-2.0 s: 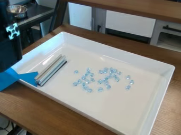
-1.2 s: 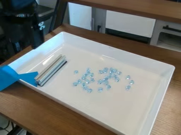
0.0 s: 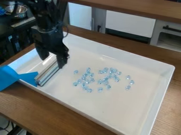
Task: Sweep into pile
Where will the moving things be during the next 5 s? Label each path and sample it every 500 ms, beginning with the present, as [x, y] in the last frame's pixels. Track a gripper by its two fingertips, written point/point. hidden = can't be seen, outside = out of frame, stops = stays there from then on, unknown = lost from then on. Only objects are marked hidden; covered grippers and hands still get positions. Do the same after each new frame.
silver metal bar: [51, 70] [51, 70] [51, 71] [51, 72] [53, 77] [62, 77] [64, 79] [74, 79] [87, 78] [100, 77] [115, 76]
light blue beads: [102, 79] [102, 79] [102, 79] [102, 79] [102, 79] [102, 79] [102, 79] [104, 79] [107, 78] [115, 78] [126, 78]
black robot gripper: [43, 60]/[61, 68] [45, 61]/[62, 70] [42, 65]/[56, 72] [44, 70]/[53, 73] [46, 75]/[55, 78] [55, 76]/[66, 78] [59, 78]/[69, 80] [69, 79]/[79, 80] [82, 78]/[92, 78] [94, 76]/[105, 77] [110, 75]/[120, 76]

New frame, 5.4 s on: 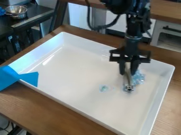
silver metal bar: [128, 75] [138, 76] [151, 72] [119, 64] [96, 63] [87, 71] [78, 80] [94, 82] [109, 84] [122, 83] [129, 81]
light blue beads: [134, 79] [143, 80] [148, 82] [148, 82] [148, 82] [148, 82] [148, 82] [148, 82] [149, 82] [150, 81] [151, 81]
black robot gripper: [122, 75]/[133, 75] [133, 75]/[144, 75] [144, 72]/[156, 71] [112, 64]/[123, 63] [89, 63]/[100, 61] [82, 71]/[92, 70] [74, 80]/[84, 79] [89, 82]/[99, 80] [105, 83]/[115, 82] [119, 83]/[129, 81] [127, 82]/[136, 80]

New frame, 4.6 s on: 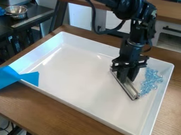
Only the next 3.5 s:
silver metal bar: [124, 83] [131, 81] [138, 76] [120, 71] [103, 66] [72, 67] [51, 71] [44, 76]
black robot gripper: [122, 83]/[132, 81] [129, 82]/[137, 79] [135, 78]/[144, 74] [117, 72]/[126, 69] [98, 66]/[108, 64] [67, 67]/[77, 67] [46, 70]/[56, 70] [40, 75]/[51, 75]

